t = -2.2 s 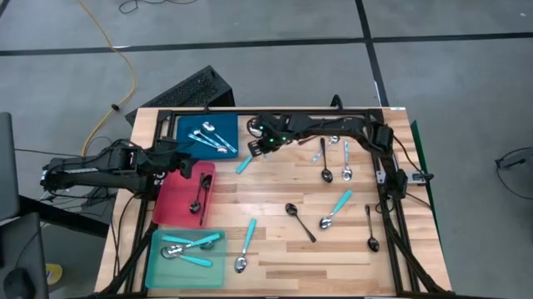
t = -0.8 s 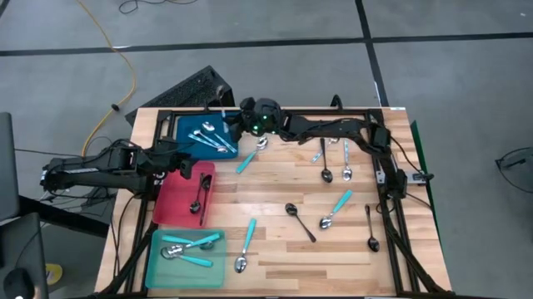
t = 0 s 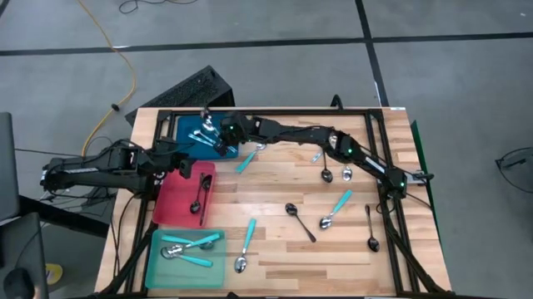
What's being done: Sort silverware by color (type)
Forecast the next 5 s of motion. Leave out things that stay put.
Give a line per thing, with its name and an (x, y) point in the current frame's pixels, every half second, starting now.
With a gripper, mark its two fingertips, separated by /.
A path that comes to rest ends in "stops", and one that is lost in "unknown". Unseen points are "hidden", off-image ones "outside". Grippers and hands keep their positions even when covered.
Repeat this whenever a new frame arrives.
robot's right gripper: (218, 135)/(219, 134) (222, 135)/(224, 133) (225, 142)/(227, 141) (225, 141)/(226, 140) (224, 142)/(227, 139) (222, 131)/(225, 128) (248, 97)/(251, 94) (319, 88)/(323, 86) (338, 126)/(342, 123) (336, 163)/(340, 162) (325, 170)/(330, 168)

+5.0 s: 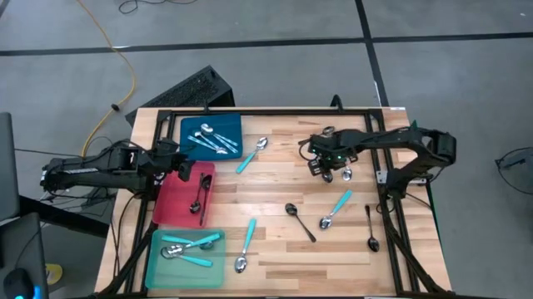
black spoon: (325, 162) (323, 163) (321, 163) (319, 163) (319, 159) (304, 149) (280, 138) (253, 145) (226, 158) (198, 168) (192, 175)
robot's right gripper: (325, 170)/(330, 168) (319, 164)/(329, 161) (319, 168)/(328, 165) (322, 167)/(323, 167) (319, 164)/(320, 164) (304, 150)/(305, 150) (277, 140)/(277, 140) (252, 145)/(253, 145) (225, 158)/(225, 158) (193, 172)/(193, 171) (190, 176)/(190, 176)

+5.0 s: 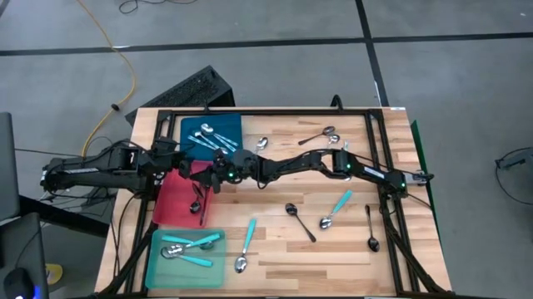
black spoon: (192, 175) (199, 162) (202, 176) (202, 177) (203, 177) (203, 177) (203, 176) (203, 176) (203, 177) (204, 181) (203, 184)
robot's right gripper: (190, 176)/(190, 176) (197, 167)/(197, 167) (199, 179)/(199, 179) (200, 181)/(201, 180) stops

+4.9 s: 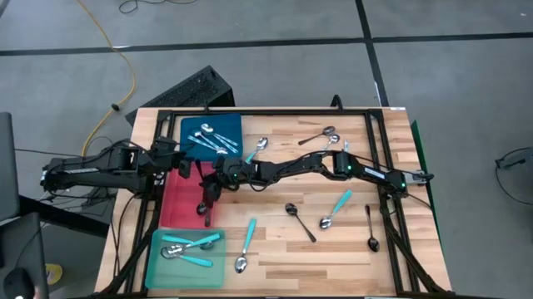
black spoon: (203, 184) (200, 188) (197, 192) stops
robot's right gripper: (199, 184)/(203, 179) (201, 183)/(204, 177) (202, 177)/(206, 170) (237, 144)/(242, 138) (306, 137)/(312, 131) (339, 159)/(347, 156) (340, 170)/(349, 170) (339, 170)/(347, 168) (331, 201)/(333, 193) (333, 213)/(331, 205) (330, 216)/(328, 207)

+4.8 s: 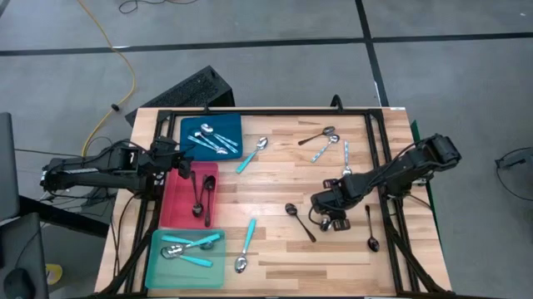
teal-handled spoon: (336, 210) (337, 212) (337, 212) (337, 212) (331, 214) (325, 217) (308, 213) (284, 207) (264, 203) (257, 202) (236, 215)
black spoon: (300, 221) (300, 221) (300, 221) (300, 221) (299, 221) (299, 222) (282, 224) (266, 225) stops
robot's right gripper: (331, 214)/(329, 206) (334, 218)/(330, 209) (336, 221)/(332, 213) (335, 220)/(331, 212) (334, 219)/(333, 217) (329, 219)/(329, 218) (294, 215)/(294, 215) (274, 207)/(274, 206) (258, 201)/(258, 201) (254, 196)/(254, 196) (230, 213)/(230, 213)

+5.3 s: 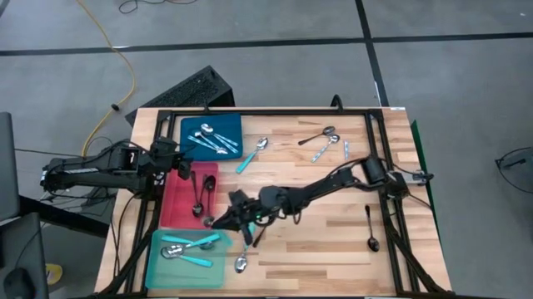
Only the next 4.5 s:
teal-handled spoon: (217, 230) (206, 246) (203, 249) (202, 250) (203, 247) (204, 246) (201, 248) (195, 254) stops
robot's right gripper: (211, 228)/(211, 227) (197, 245)/(197, 245) (187, 246)/(187, 246) (192, 248)/(192, 248) (193, 244)/(193, 242) (194, 244)/(194, 243) (195, 245)/(194, 241) (194, 242)/(193, 238) (198, 220)/(198, 216) (245, 198)/(246, 193)

